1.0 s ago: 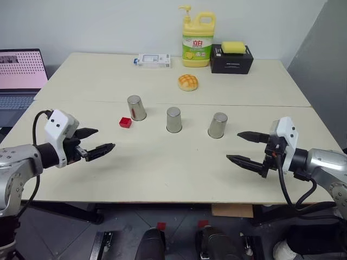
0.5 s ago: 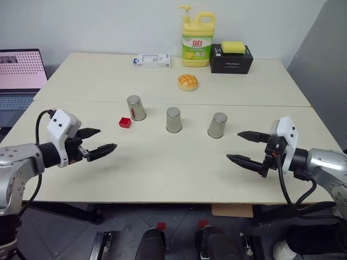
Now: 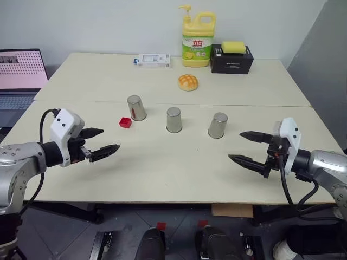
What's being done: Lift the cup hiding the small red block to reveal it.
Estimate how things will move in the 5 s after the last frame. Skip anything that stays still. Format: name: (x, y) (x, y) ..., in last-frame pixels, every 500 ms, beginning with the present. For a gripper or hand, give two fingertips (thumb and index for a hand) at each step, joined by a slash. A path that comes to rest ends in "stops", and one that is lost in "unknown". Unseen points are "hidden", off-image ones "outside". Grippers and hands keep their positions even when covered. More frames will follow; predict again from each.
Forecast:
small red block: (125, 122) (125, 122) (125, 122) hidden hidden hidden hidden hidden hidden hidden (164, 123)
steel cup: (137, 108) (137, 108) (139, 108) (148, 108) (158, 108) (164, 115) (167, 119) (167, 119) (167, 119) (171, 118) (190, 116)
steel cup: (174, 120) (174, 120) (174, 120) hidden hidden hidden (113, 115) (113, 115) (113, 115) (113, 115) (111, 115)
left gripper: (104, 131)/(120, 146) (107, 130)/(123, 146) (110, 130)/(125, 146) (110, 129)/(125, 145) (111, 129)/(125, 145) (115, 128)/(129, 145) (116, 129)/(129, 146) (118, 130)/(130, 147) (120, 132)/(131, 149) (123, 132)/(134, 150) (131, 130)/(142, 148)
right gripper: (239, 134)/(228, 155) (239, 135)/(229, 157) (240, 136)/(229, 158) (240, 135)/(229, 158) (240, 135)/(228, 157) (220, 123)/(208, 147) (191, 107)/(178, 127) (169, 103)/(158, 116) (165, 108)/(158, 122) (170, 109)/(163, 119) (192, 105)/(184, 116)
hand on the right: outside outside (151, 104)/(138, 92) (157, 106)/(145, 97) (162, 108)/(151, 102) (257, 101)/(250, 95) outside outside outside outside outside

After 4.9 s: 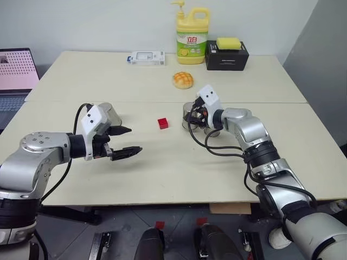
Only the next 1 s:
left gripper: (132, 130)/(143, 148) (126, 130)/(137, 148) (120, 130)/(132, 148)
right gripper: (191, 108)/(183, 118) (197, 94)/(185, 108) (202, 80)/(186, 98)

